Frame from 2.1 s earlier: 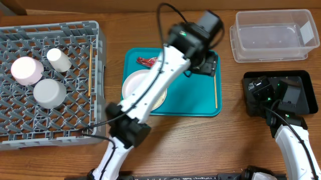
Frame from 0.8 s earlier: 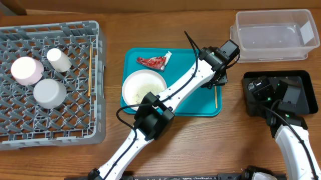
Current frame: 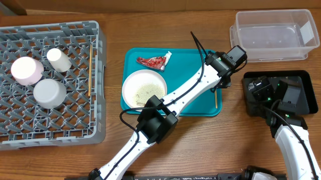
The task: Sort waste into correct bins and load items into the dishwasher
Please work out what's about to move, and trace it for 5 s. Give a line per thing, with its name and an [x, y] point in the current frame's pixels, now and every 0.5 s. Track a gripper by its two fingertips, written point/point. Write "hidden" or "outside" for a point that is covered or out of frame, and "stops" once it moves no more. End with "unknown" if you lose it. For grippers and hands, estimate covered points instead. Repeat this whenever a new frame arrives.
robot's left gripper: [209, 84]/[218, 83] [209, 84]/[218, 83] [206, 87]/[216, 86] [207, 86]/[217, 85] [206, 88]/[216, 87] [206, 87]/[216, 87] [208, 86]/[218, 86] [208, 88]/[217, 88] [209, 88]/[218, 89] [206, 88]/[215, 89] [210, 87]/[219, 88]

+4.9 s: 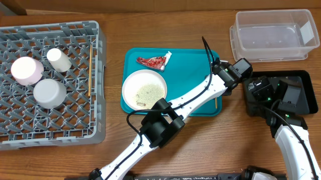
wooden chopstick: [215, 84] [215, 84] [214, 84] [198, 70] [173, 48] hidden [82, 51] [86, 58] [90, 66] [91, 69] [91, 69]
robot's left gripper: [209, 87]/[219, 88] [209, 86]/[218, 87] [208, 87]/[216, 88] [207, 87]/[208, 87] [171, 50]/[171, 50] [100, 19]/[100, 19] [84, 56]/[84, 56] [85, 64]/[86, 64] [72, 71]/[95, 71] [72, 46]/[99, 42] [133, 29]/[151, 26]

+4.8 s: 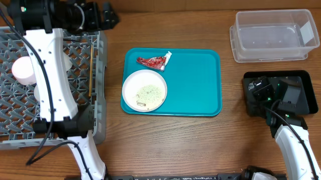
robot's left gripper: [101, 24]/[125, 19] [171, 51]/[186, 52] [172, 59]/[194, 65] [158, 56]/[184, 60] [101, 64]/[126, 60] [65, 76]/[87, 61] [63, 77]/[84, 61] stops
robot's right gripper: [252, 80]/[262, 99] [252, 80]/[262, 99] [252, 80]/[262, 99] [252, 80]/[262, 99] [252, 80]/[262, 99] [252, 80]/[262, 99] [252, 79]/[263, 98] [229, 74]/[233, 91] [181, 68]/[190, 82] [167, 57]/[191, 66] [159, 46]/[181, 52]

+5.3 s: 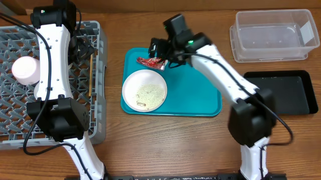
robot's right gripper: [150, 53]/[172, 58] [154, 62]/[169, 65] [155, 66]/[167, 69] [155, 66]/[167, 69] [157, 70]/[167, 72] [161, 71]/[165, 72] [164, 72]/[164, 72] [150, 62]/[171, 67] [152, 53]/[171, 56] [152, 50]/[171, 53] [153, 52]/[171, 55]

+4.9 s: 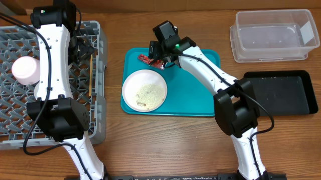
red wrapper: [154, 61] [153, 62] [153, 62] [153, 62] [155, 59] [160, 54] [198, 26] [232, 21] [265, 21] [261, 40] [261, 41]
robot's right gripper: [153, 52]/[170, 55] [154, 57]/[172, 60] [154, 56]/[168, 58] [155, 60]/[166, 61] [165, 62]/[166, 62] [169, 51]/[169, 51] [206, 27]/[206, 27] [287, 16]/[287, 16] [284, 24]/[284, 24] [274, 25]/[280, 42] [284, 12]/[292, 29]

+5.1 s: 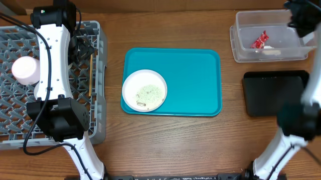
white plate with food scraps: [144, 91] [144, 91] [144, 91] [144, 91] [147, 90] [155, 90] [183, 90] [189, 90] stops
robot's right gripper: [293, 6]/[303, 24] [292, 25]/[307, 42] [220, 65]/[229, 68] [172, 82]/[172, 82] [164, 91]/[164, 91] [173, 93]/[173, 93] [211, 88]/[211, 88] [196, 74]/[201, 76] [146, 87]/[167, 86] [156, 87]/[172, 87] [163, 90]/[174, 90]

